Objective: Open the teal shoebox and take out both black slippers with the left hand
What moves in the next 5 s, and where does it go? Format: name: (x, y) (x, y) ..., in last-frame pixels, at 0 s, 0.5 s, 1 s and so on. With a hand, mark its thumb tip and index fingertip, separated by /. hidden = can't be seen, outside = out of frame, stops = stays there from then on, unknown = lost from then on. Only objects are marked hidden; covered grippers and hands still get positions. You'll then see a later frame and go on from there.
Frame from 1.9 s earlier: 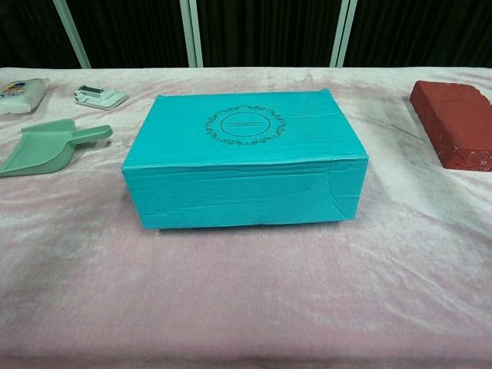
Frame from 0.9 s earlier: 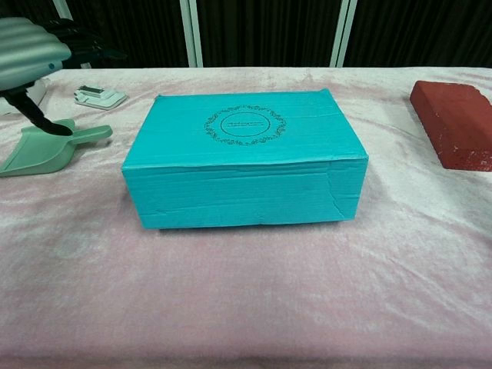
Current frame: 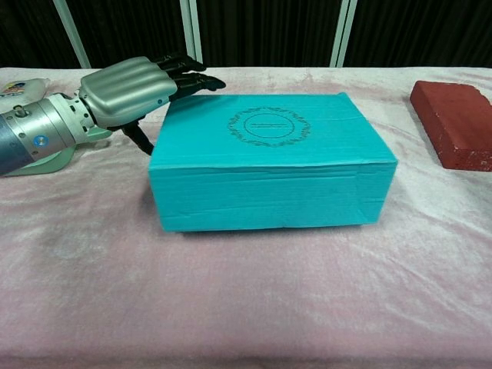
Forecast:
teal shoebox: (271, 163) (291, 168) (303, 170) (313, 171) (321, 168) (321, 123) (294, 115) (282, 128) (282, 139) stops
black slipper: hidden hidden hidden hidden hidden (278, 151) (266, 140) (261, 135) stops
black slipper: hidden hidden hidden hidden hidden (311, 162) (297, 153) (291, 148) stops
left robot hand: (158, 154)/(225, 85) (177, 160)/(234, 90) (187, 161)/(241, 93) (196, 157)/(246, 94) (200, 143)/(238, 101) (197, 108)/(198, 69) (185, 92)/(180, 60) (166, 58)/(145, 25) (162, 61)/(148, 17) (196, 100)/(200, 45) (242, 132)/(251, 73)

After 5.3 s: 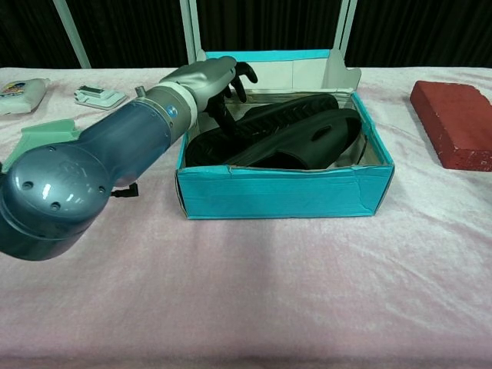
teal shoebox: (282, 139) (268, 132) (248, 127) (248, 127) (248, 127) (248, 127) (248, 127) (248, 127) (249, 128) (258, 126) (260, 127)
black slipper: (261, 134) (260, 123) (248, 107) (224, 34) (84, 25) (43, 78) (78, 120) (82, 131) stops
black slipper: (291, 148) (277, 140) (259, 135) (259, 135) (259, 135) (259, 135) (259, 135) (259, 135) (261, 136) (266, 134) (251, 111)
green dustpan: (49, 147) (49, 147) (49, 147) (49, 147) (49, 147) (50, 146) (53, 143) (54, 138) stops
left robot hand: (244, 141)/(256, 81) (237, 128)/(260, 98) (232, 107)/(247, 78) (188, 45)/(200, 11) (52, 31)/(64, 6) (18, 75)/(23, 26) (104, 93)/(86, 10) (177, 91)/(178, 24) (254, 152)/(274, 84) (259, 148)/(277, 100) (247, 121)/(259, 77)

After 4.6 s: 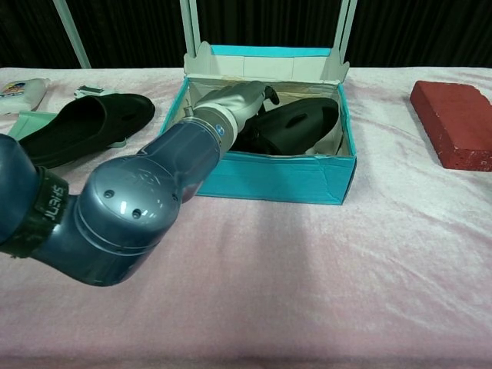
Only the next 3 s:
black slipper: (266, 133) (248, 106) (191, 60) (91, 65) (55, 135) (64, 187) (64, 187)
left robot hand: (258, 146)/(277, 104) (245, 115)/(254, 71) (187, 66)/(199, 23) (73, 73)/(83, 27) (31, 124)/(33, 61) (42, 155)/(40, 77) outside

